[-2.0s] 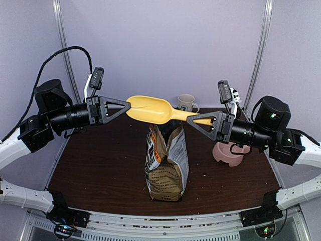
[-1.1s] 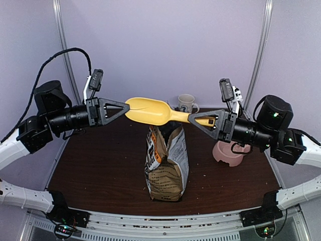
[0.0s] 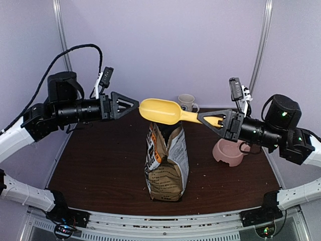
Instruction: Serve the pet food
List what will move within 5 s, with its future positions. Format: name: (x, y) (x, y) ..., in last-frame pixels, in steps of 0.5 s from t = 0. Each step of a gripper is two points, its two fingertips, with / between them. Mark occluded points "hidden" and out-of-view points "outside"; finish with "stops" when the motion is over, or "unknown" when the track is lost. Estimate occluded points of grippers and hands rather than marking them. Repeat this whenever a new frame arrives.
yellow plastic scoop: (172, 113) (196, 114) (195, 113) (189, 112) (178, 120) (170, 138) (165, 155) hidden (151, 168) (156, 165) (164, 159)
pet food bag: (167, 158) (167, 158) (160, 155) (138, 151) (129, 153) (142, 160) (152, 166) (149, 168) (147, 167) (148, 164) (149, 162)
robot's left gripper: (131, 108)/(138, 105) (148, 115)/(164, 115) (151, 120)/(151, 120) (116, 110)/(116, 110) (139, 120)/(139, 120) (156, 125)/(157, 125) (173, 134)/(173, 134) (170, 139)/(170, 139) (167, 138)/(167, 138) (164, 133)/(164, 133) (157, 127)/(157, 127)
robot's right gripper: (199, 115)/(200, 116) (218, 115)/(221, 115) (215, 114)/(219, 114) (208, 113)/(211, 112) (202, 117)/(204, 116) (176, 139)/(181, 137) (177, 146)/(184, 144) (166, 159)/(171, 158) (160, 164)/(164, 164) (168, 162)/(172, 163) (186, 153)/(187, 157)

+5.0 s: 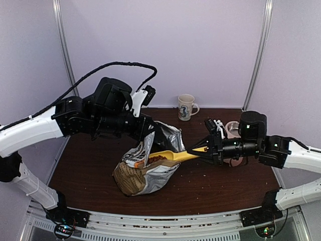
yellow plastic scoop: (166, 159) (173, 145) (175, 129) (196, 116) (222, 113) (239, 135) (241, 146) (246, 144) (248, 142) (245, 133) (195, 114)
pet food bag: (148, 162) (146, 160) (144, 157) (142, 154) (141, 152) (140, 152) (139, 152) (139, 152) (139, 152) (139, 153) (143, 158)
robot's left gripper: (156, 127)/(156, 127) (151, 123)/(151, 123) (142, 117)/(142, 117) (138, 116)/(138, 116) (131, 115)/(131, 115) (129, 115)/(129, 115) (127, 116)/(127, 116) (127, 116)/(127, 116) (127, 116)/(127, 116) (128, 117)/(128, 117) (139, 123)/(139, 123)
robot's right gripper: (188, 151)/(189, 154) (198, 139)/(198, 143) (204, 127)/(203, 132) (215, 113)/(212, 119) (237, 116)/(236, 121) (251, 138)/(250, 142) (251, 146)/(252, 150) (255, 142)/(257, 146) (259, 138)/(262, 141) (258, 129)/(261, 131) (220, 105)/(221, 106)

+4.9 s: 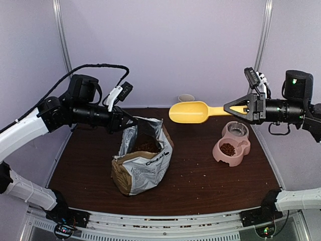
yellow plastic scoop: (198, 112) (170, 130) (162, 150) hidden (152, 167) (157, 161) (171, 146) (176, 135) (178, 123) (190, 109) (222, 104)
pet food bag: (143, 157) (144, 160) (145, 162) (148, 165) (150, 167) (151, 164) (150, 162) (149, 161) (148, 160) (146, 158) (143, 157)
robot's left gripper: (137, 122)/(137, 122) (142, 125)/(142, 125) (149, 127)/(149, 127) (160, 131)/(160, 132) (162, 132)/(162, 132) (160, 129)/(160, 129) (148, 125)/(148, 125) (144, 123)/(144, 123) (141, 121)/(141, 121) (137, 120)/(137, 120) (132, 120)/(132, 120)
robot's right gripper: (224, 108)/(225, 110) (191, 120)/(195, 120) (164, 145)/(171, 143) (171, 159)/(177, 156) (160, 160)/(165, 160) (168, 152)/(171, 154) (195, 139)/(195, 143) (203, 130)/(202, 135) (208, 121)/(205, 127) (215, 109)/(212, 115) (241, 108)/(239, 113)

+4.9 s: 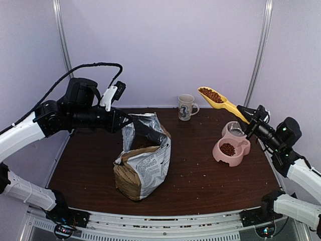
yellow plastic scoop: (219, 102) (243, 116) (245, 131) (248, 133) (251, 130) (253, 128) (251, 127) (247, 121) (210, 114) (180, 130) (165, 158)
pet food bag: (143, 157) (142, 156) (142, 156) (142, 156) (142, 156) (142, 156) (142, 156) (142, 156) (146, 158) (149, 161) (148, 166)
robot's left gripper: (132, 120)/(132, 120) (131, 121)/(131, 121) (131, 121)/(131, 122) (131, 122)/(131, 122) (131, 122)/(131, 122) (131, 122)/(131, 122) (131, 122)/(131, 122) (131, 122)/(131, 122) (138, 123)/(138, 123) (149, 126)/(149, 126) (161, 130)/(161, 130)
robot's right gripper: (238, 107)/(235, 111) (255, 119)/(253, 124) (256, 132)/(256, 136) (257, 131)/(258, 136) (259, 127)/(260, 131) (261, 123)/(263, 127) (257, 121)/(260, 124) (251, 120)/(255, 121) (231, 99)/(234, 101) (198, 128)/(201, 128) (171, 155)/(177, 152)

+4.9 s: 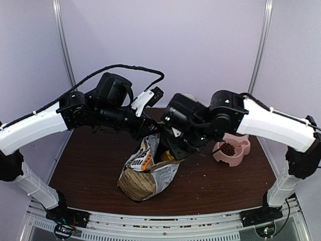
yellow plastic scoop: (165, 158) hidden (145, 168) (155, 162) (164, 152) (169, 143) (170, 136) (171, 125) (189, 107) (225, 122) (236, 139)
pet food bag: (149, 166) (144, 171) (141, 172) (142, 169) (142, 167) (141, 166) (141, 165) (140, 164) (140, 163) (137, 161) (137, 160)
robot's left gripper: (161, 130)/(161, 130) (161, 137)/(161, 137) (158, 136)/(158, 136) (152, 131)/(152, 131) (144, 129)/(144, 129) (141, 127)/(141, 127) (136, 124)/(136, 124) (136, 124)/(136, 124) (134, 123)/(134, 124) stops
robot's right gripper: (173, 151)/(178, 149) (158, 160)/(163, 160) (153, 166)/(157, 167) (168, 158)/(170, 161) (186, 146)/(187, 150) (193, 142)/(192, 147) (198, 132)/(196, 138) (201, 124)/(198, 130) (216, 110)/(212, 115) (242, 129)/(240, 133) (249, 143)/(248, 147)

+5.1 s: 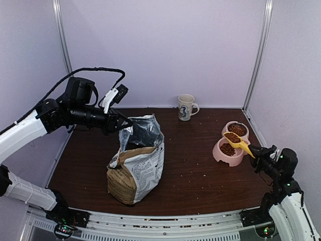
yellow plastic scoop: (237, 142) (240, 151) (244, 149) (246, 146) (244, 144) (239, 127) (207, 118) (179, 142) (155, 162) (149, 165) (148, 163)
pet food bag: (136, 160) (136, 160) (136, 160) (136, 160) (136, 160) (136, 160) (141, 162) (145, 164) (148, 166) stops
robot's left gripper: (132, 124)/(132, 124) (131, 124)/(131, 124) (131, 124)/(131, 124) (131, 124)/(131, 124) (131, 124)/(131, 124) (133, 124)/(133, 124) (147, 125)/(147, 126) (153, 127)/(153, 127) (157, 126)/(157, 126) (157, 128)/(157, 128) (156, 126)/(156, 126)
robot's right gripper: (249, 146)/(248, 150) (250, 152)/(250, 156) (254, 148)/(255, 152) (256, 143)/(258, 147) (252, 141)/(256, 143) (251, 125)/(254, 127) (224, 108)/(224, 109) (190, 128)/(195, 126) (165, 155)/(170, 153) (155, 157)/(159, 157) (157, 151)/(160, 153)

